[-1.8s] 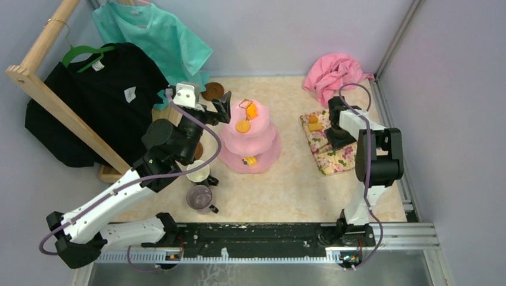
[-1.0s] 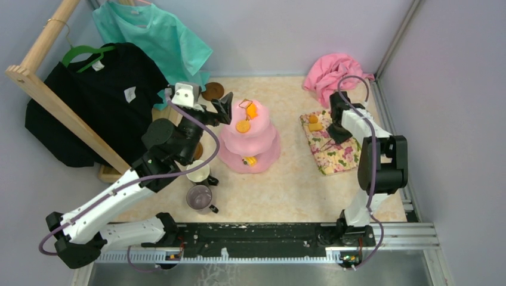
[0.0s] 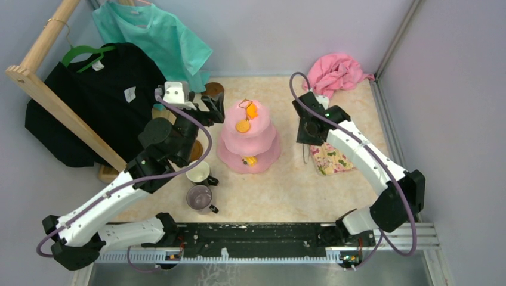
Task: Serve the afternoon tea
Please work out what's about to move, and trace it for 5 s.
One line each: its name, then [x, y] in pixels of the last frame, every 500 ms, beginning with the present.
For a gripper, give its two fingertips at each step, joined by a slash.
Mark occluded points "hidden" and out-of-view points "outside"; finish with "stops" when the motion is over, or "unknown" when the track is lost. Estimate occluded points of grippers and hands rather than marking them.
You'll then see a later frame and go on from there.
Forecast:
metal tongs: [306, 146] [283, 159] [263, 166] [248, 162] [242, 160] [240, 158] [235, 165] [227, 175] [222, 181] stops
left gripper: [221, 92]/[206, 96] [215, 92]/[200, 94] [208, 94]/[193, 96] [198, 96]/[182, 98] [195, 97]/[178, 99] [195, 98]/[178, 100] [194, 99]/[178, 100] [194, 99]/[177, 100] [191, 98]/[175, 99] [184, 98]/[169, 99] [179, 99]/[163, 100]
right gripper: [301, 143]/[311, 145] [278, 155]/[288, 155] [257, 163]/[268, 162] [243, 160]/[253, 158] [236, 157]/[247, 155] [235, 155]/[245, 154] [230, 159]/[240, 158] [224, 166]/[234, 166] [219, 179]/[229, 179] [220, 184]/[229, 185] [220, 187]/[230, 189]

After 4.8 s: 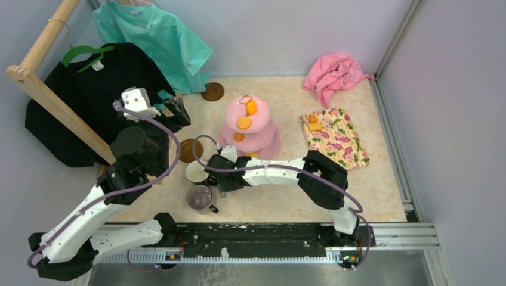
metal tongs: [225, 182] [225, 181] hidden hidden hidden [293, 194] [293, 189] [293, 188] [291, 188] [290, 187] [287, 183]
right gripper: [220, 186]/[229, 188] [221, 188]/[230, 190] [227, 194]/[237, 195] [248, 204]/[258, 205] [271, 213]/[280, 213] [286, 206]/[296, 206] [288, 198]/[297, 199] [288, 193]/[297, 195] [286, 192]/[296, 193] [285, 190]/[294, 191] [281, 186]/[291, 187]

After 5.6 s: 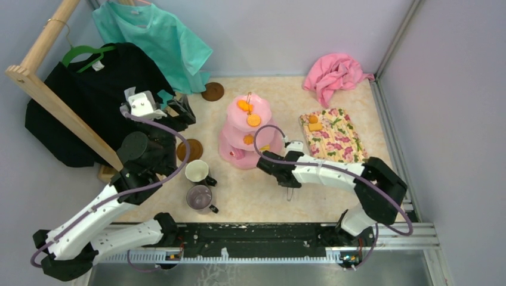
metal tongs: [290, 185] [302, 160] [303, 135] [299, 127] [301, 130] [302, 135] [300, 126] [301, 127] [302, 128] [308, 130] [314, 125]
left gripper: [185, 96]/[169, 101] [184, 95]/[167, 103] [187, 95]/[171, 102] [191, 95]/[177, 101] [194, 94]/[181, 97] stops
right gripper: [285, 184]/[295, 186] [297, 159]/[306, 163] [298, 133]/[307, 138] [295, 125]/[303, 130] [297, 126]/[305, 133] [299, 131]/[306, 138] [298, 122]/[305, 130] [300, 123]/[305, 131] [302, 124]/[306, 132] [306, 126]/[310, 134] [313, 122]/[318, 129]

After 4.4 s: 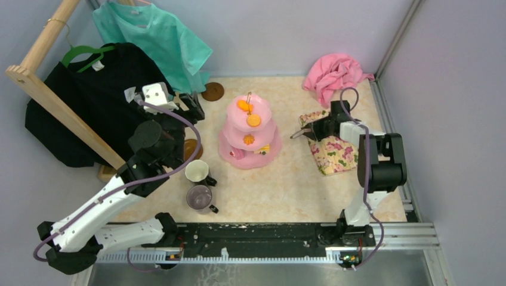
metal tongs: [307, 130] [313, 126] [320, 122] [316, 119] [309, 129] [312, 135] [302, 147] [299, 170] [300, 173] [300, 176] [298, 177]
left gripper: [195, 92]/[181, 95] [196, 94]/[180, 96] [197, 96]/[179, 97] [201, 93]/[185, 95] [201, 92]/[186, 93] [200, 92]/[185, 94] [201, 94]/[185, 97] [202, 94]/[186, 97] [204, 94]/[188, 98] stops
right gripper: [305, 126]/[309, 134] [312, 122]/[317, 130] [319, 118]/[324, 126] [313, 115]/[318, 123] [309, 125]/[315, 132] [312, 130]/[318, 137] [299, 144]/[307, 147] [294, 167]/[304, 168] [295, 171]/[305, 172] [295, 174]/[305, 175] [292, 176]/[302, 178]

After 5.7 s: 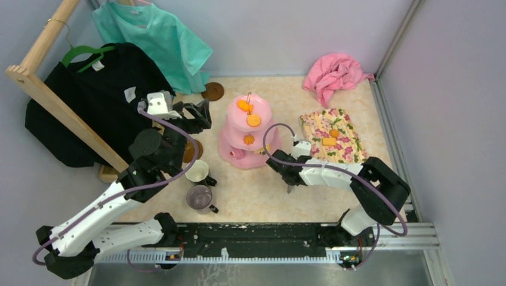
metal tongs: [294, 178] [295, 173] [306, 159] [306, 146] [309, 143] [312, 150] [312, 150] [312, 149] [314, 154] [317, 158] [321, 160]
right gripper: [289, 180]/[298, 183] [291, 172]/[300, 175] [302, 157]/[311, 163] [302, 142]/[309, 149] [305, 140]/[313, 147] [309, 146]/[316, 153] [309, 146]/[316, 154] [308, 145]/[315, 152] [310, 150]/[317, 157] [313, 154]/[321, 161] [316, 158]/[326, 163]

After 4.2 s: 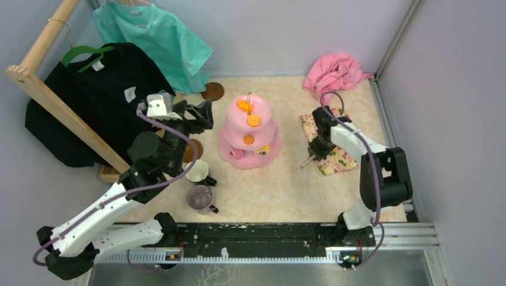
metal tongs: [315, 156] [319, 159] [323, 161] [325, 167] [326, 169] [326, 166] [327, 164] [326, 159] [320, 152] [313, 145] [305, 139]
right gripper: [311, 152]/[319, 160] [314, 156]/[323, 162] [317, 160]/[328, 164] [318, 167]/[330, 171] [318, 169]/[330, 173] [319, 166]/[331, 169] [320, 163]/[332, 166] [320, 158]/[331, 162] [314, 151]/[325, 154] [307, 143]/[318, 145] [299, 137]/[310, 137]

